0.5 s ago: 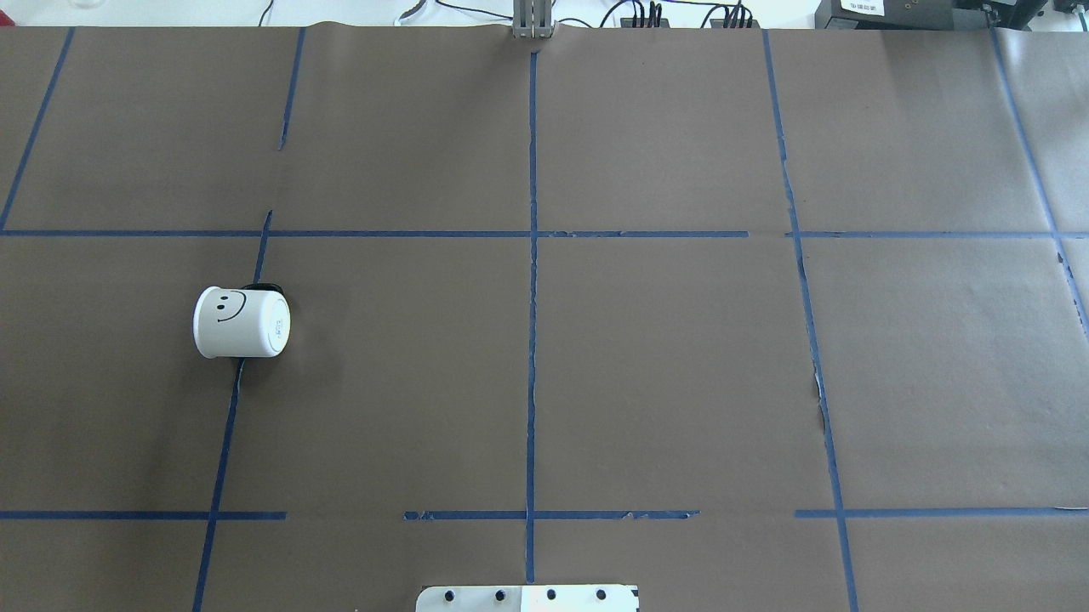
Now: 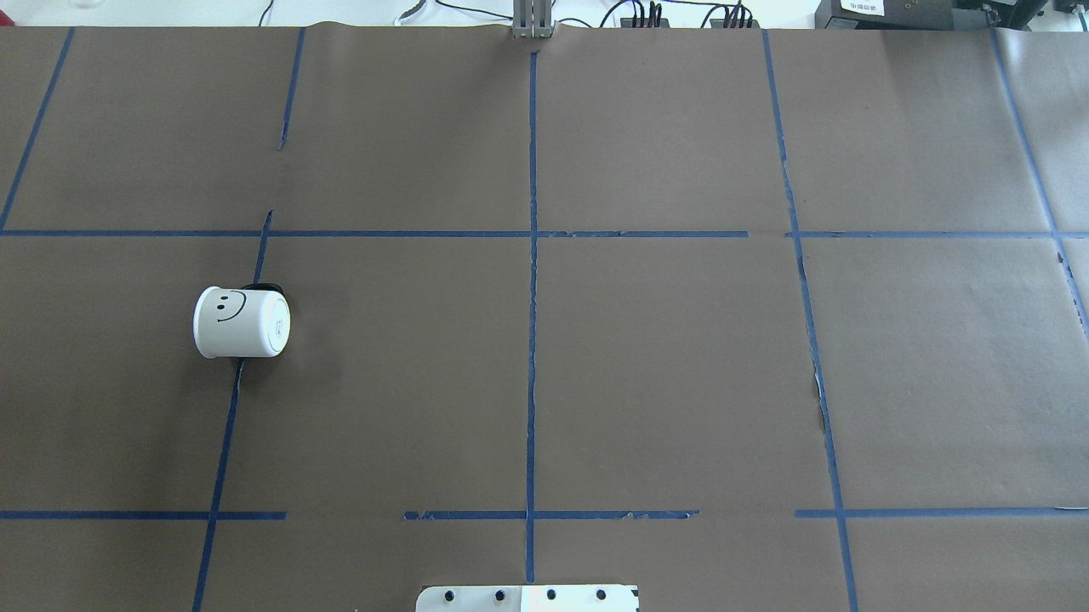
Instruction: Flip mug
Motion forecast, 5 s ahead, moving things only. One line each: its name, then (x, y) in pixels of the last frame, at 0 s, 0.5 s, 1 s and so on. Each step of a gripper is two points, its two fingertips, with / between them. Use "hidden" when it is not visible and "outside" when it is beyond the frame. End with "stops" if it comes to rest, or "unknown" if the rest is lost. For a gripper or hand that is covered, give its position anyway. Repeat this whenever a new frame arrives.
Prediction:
white smiley mug: (242, 321) (242, 321) (242, 321) (242, 321) (242, 321) (242, 321) (259, 314) (290, 286) (334, 261) (392, 252) (439, 263)
robot's left gripper: outside outside outside (117, 279)/(165, 267) (184, 297)/(210, 282) (219, 311)/(231, 299) (254, 313)/(257, 303) (289, 275)/(289, 274) (337, 242)/(337, 241) (408, 234)/(410, 232) (465, 248)/(468, 246)

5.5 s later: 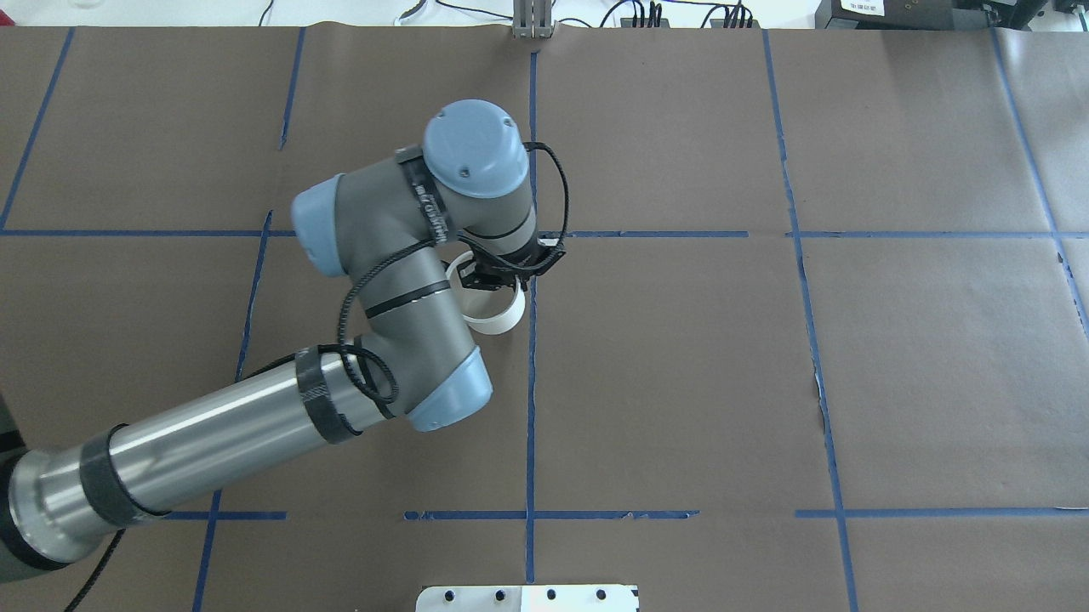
white smiley mug: (487, 294) (500, 303) (514, 313) (524, 320) stops
robot's left gripper: (523, 291)/(526, 290) (546, 314)/(553, 313) (507, 297)/(572, 279) (328, 229)/(402, 223) (66, 176)/(142, 194) outside outside outside outside stops

